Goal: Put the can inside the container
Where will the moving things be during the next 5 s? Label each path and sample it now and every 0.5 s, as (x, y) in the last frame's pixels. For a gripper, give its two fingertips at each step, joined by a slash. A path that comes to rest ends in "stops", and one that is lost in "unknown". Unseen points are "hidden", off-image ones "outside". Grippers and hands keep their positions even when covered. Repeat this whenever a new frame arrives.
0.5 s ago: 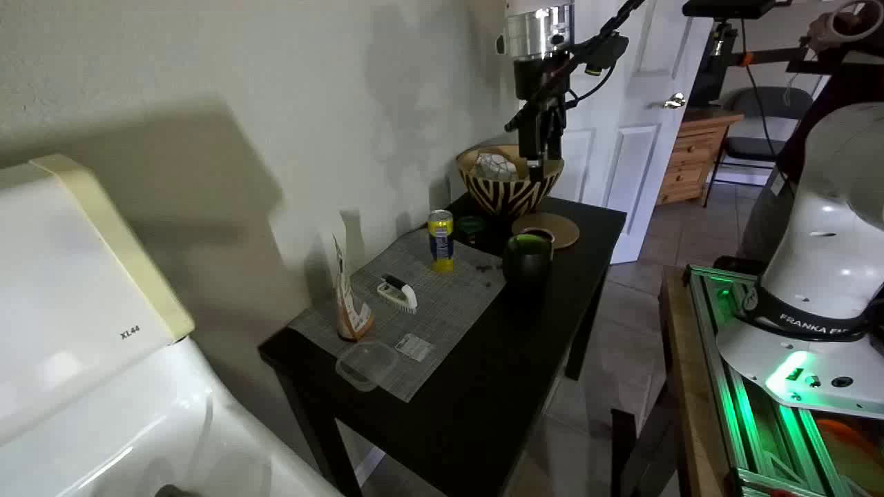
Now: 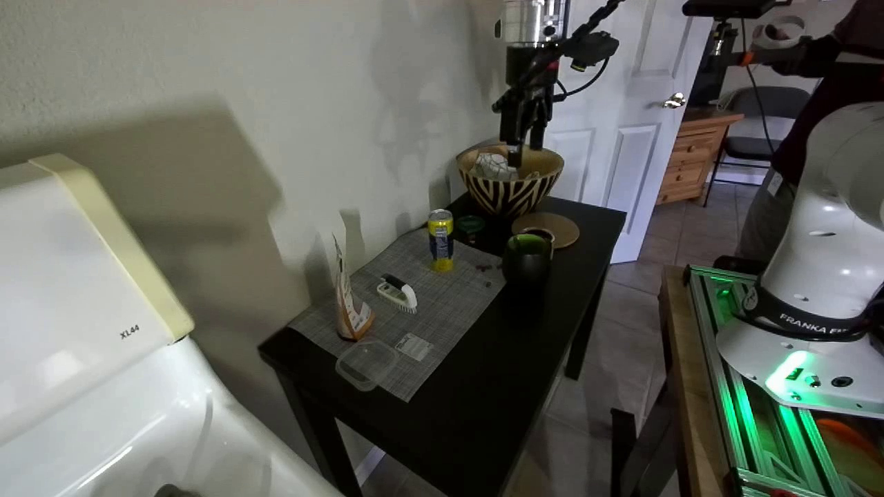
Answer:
yellow and blue can: (441, 240) (441, 240) (441, 240) (441, 240) (441, 240) (441, 240) (441, 240) (441, 240) (439, 242) (429, 246) (414, 253)
gripper: (536, 150)/(517, 167) (507, 143)/(486, 150) (486, 163)/(469, 168) (481, 165)/(463, 170) (465, 177)/(449, 186) (455, 199)/(442, 212) (451, 205)/(438, 220) (446, 211)/(432, 228) (443, 219)/(434, 231) (424, 207)/(418, 220) (396, 196)/(400, 208)

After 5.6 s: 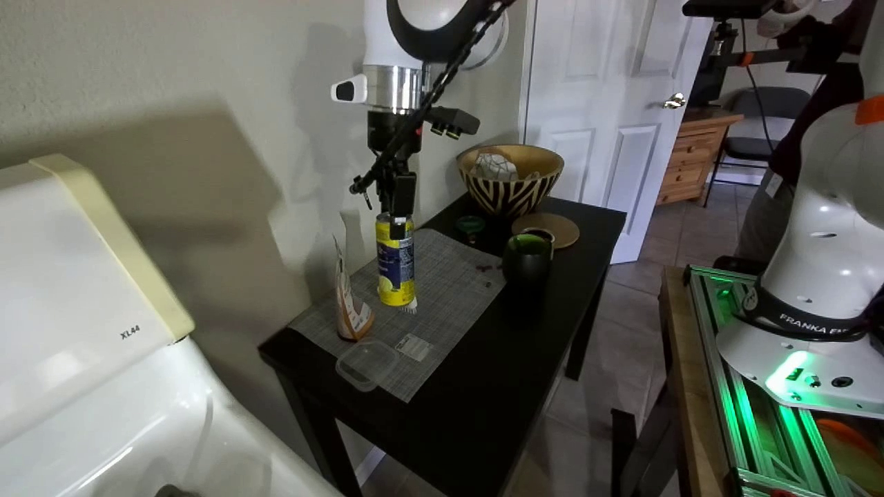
yellow and blue can: (395, 261) (376, 286) (358, 311) (349, 331) (349, 342) (360, 341) (379, 334) stops
clear plastic container: (367, 364) (367, 364) (367, 364) (367, 365) (362, 367) (362, 366) (380, 361) stops
gripper: (389, 225)/(398, 237) (372, 267)/(382, 286) (348, 274)/(358, 294) (338, 293)/(348, 314) (338, 304)/(348, 325) (347, 304)/(358, 325) (366, 299)/(377, 319) (364, 289)/(375, 310) (358, 291)/(369, 312) (356, 295)/(367, 316) (351, 283)/(367, 315)

